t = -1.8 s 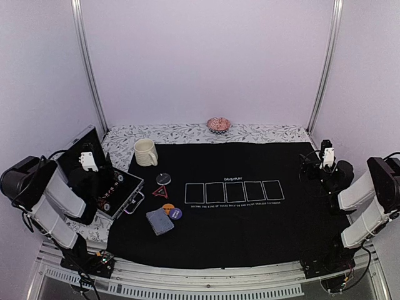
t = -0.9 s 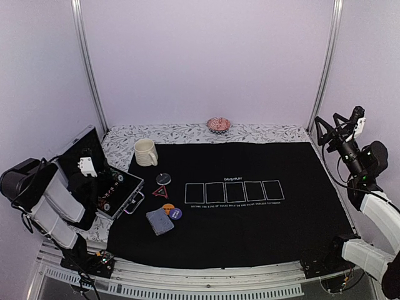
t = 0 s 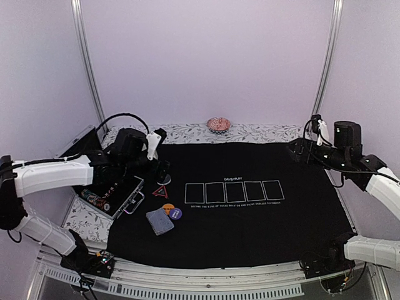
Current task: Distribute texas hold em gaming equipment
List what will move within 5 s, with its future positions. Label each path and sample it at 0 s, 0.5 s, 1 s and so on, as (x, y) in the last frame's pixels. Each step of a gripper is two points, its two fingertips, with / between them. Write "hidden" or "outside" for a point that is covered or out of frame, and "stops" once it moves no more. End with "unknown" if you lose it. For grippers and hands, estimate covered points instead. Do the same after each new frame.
clear round dealer button: (163, 179) (163, 179) (163, 179) (163, 178) (165, 175) (176, 174) (195, 173) (206, 171) (207, 171) (259, 168) (293, 174)
robot's left gripper: (151, 153)/(172, 166) (153, 166)/(171, 175) (154, 175)/(171, 183) (159, 175)/(171, 182) (160, 176)/(170, 181) (174, 166)/(184, 175) (201, 165)/(207, 181) (202, 161)/(208, 177) (202, 161)/(209, 177) (195, 159)/(206, 184) (172, 158)/(188, 175)
robot's right gripper: (285, 146)/(303, 150) (268, 157)/(289, 157) (265, 159)/(285, 158) (264, 159)/(284, 158) (264, 159)/(284, 158) (259, 149)/(278, 150) (228, 155)/(236, 160) (205, 163)/(212, 167) (205, 165)/(206, 165) (258, 159)/(259, 159) (307, 181)/(308, 181)

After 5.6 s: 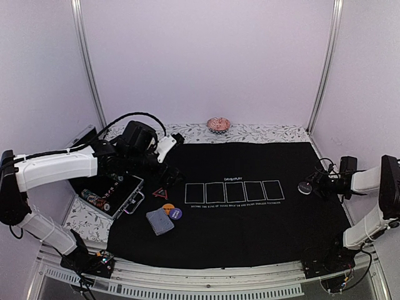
purple small blind button: (176, 214) (176, 214) hidden hidden hidden (176, 214) (179, 216) (183, 221) stops
robot's left gripper: (169, 161)/(185, 178) (166, 168)/(183, 180) (172, 212)/(183, 223) (173, 209)/(185, 221) (169, 205)/(180, 214) (166, 202)/(173, 207) (166, 203)/(175, 211) (168, 207)/(179, 218) (169, 208)/(177, 217) (169, 208)/(176, 216) (171, 204)/(178, 212)
robot's right gripper: (307, 179)/(314, 190) (310, 150)/(326, 162) (268, 167)/(287, 170) stops

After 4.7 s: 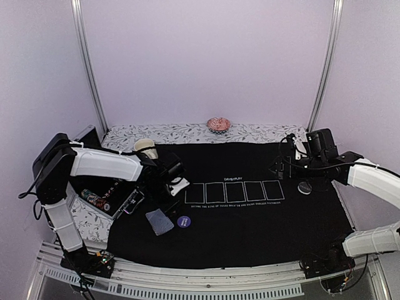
orange big blind button: (171, 208) (184, 203) (208, 195) (214, 186) (213, 184) (229, 171) (253, 151) (249, 155) (246, 159) stops
robot's left gripper: (170, 206)/(177, 214) (181, 200)/(188, 208) (209, 194)/(214, 205) (211, 181)/(217, 193) (209, 179)/(215, 191) (202, 178)/(215, 202) (181, 186)/(196, 206) (175, 203)/(189, 220) (176, 217)/(188, 232) (180, 217)/(189, 228) (181, 218)/(189, 229)
robot's right gripper: (268, 169)/(286, 171) (268, 167)/(286, 169) (242, 170)/(251, 174) (215, 182)/(221, 186) (213, 184)/(213, 185) (224, 177)/(224, 177) (256, 148)/(256, 148) (246, 155)/(249, 158) (253, 143)/(269, 151) (259, 143)/(278, 148) (262, 144)/(281, 149)

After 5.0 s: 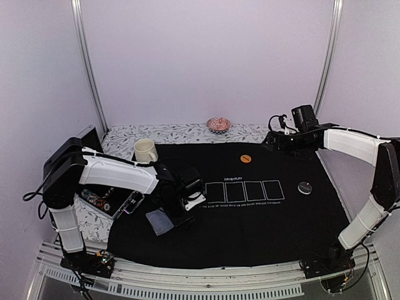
robot's left gripper: (181, 218)/(189, 229) (181, 217)/(189, 230) (186, 222)/(191, 230) (183, 221)/(192, 234) (178, 217)/(188, 230) (182, 218)/(191, 230) (184, 220)/(191, 229) (192, 223)/(198, 232) (225, 239)/(229, 249) (226, 240)/(230, 254) (226, 234)/(233, 254)
robot's right gripper: (262, 145)/(281, 150) (262, 147)/(281, 152) (264, 151)/(283, 156) (268, 150)/(287, 154) (271, 156)/(289, 160) (271, 159)/(290, 164) (271, 161)/(290, 165) (271, 159)/(290, 163) (272, 157)/(291, 161) stops

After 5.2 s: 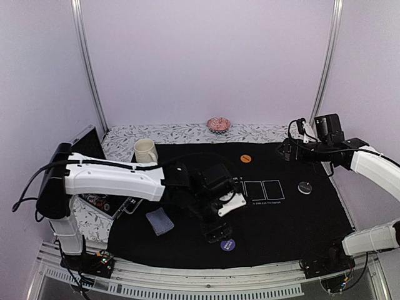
robot's left gripper: (221, 219)/(229, 239) (134, 171)/(152, 177) (107, 174)/(120, 174) (101, 191)/(116, 187) (101, 194)/(116, 191) (101, 187)/(120, 188) (92, 197)/(108, 201) (97, 200)/(110, 202) (97, 200)/(111, 203) (95, 200)/(111, 204) (93, 200)/(109, 203)
robot's right gripper: (277, 151)/(295, 155) (278, 148)/(296, 152) (278, 156)/(297, 157) stops

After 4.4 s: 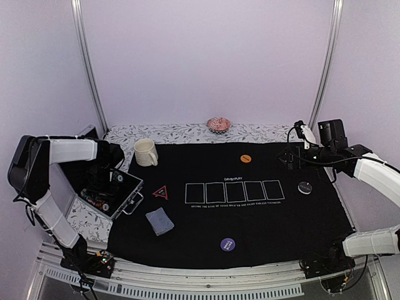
robot's left gripper: (95, 200)/(111, 204) (93, 200)/(109, 203) (96, 201)/(109, 203) (100, 203)/(115, 206) (97, 201)/(112, 204) (102, 202)/(112, 203) (101, 201)/(113, 202) (103, 200)/(119, 201) (98, 198)/(117, 203) (97, 202)/(115, 206) (96, 207)/(109, 210)

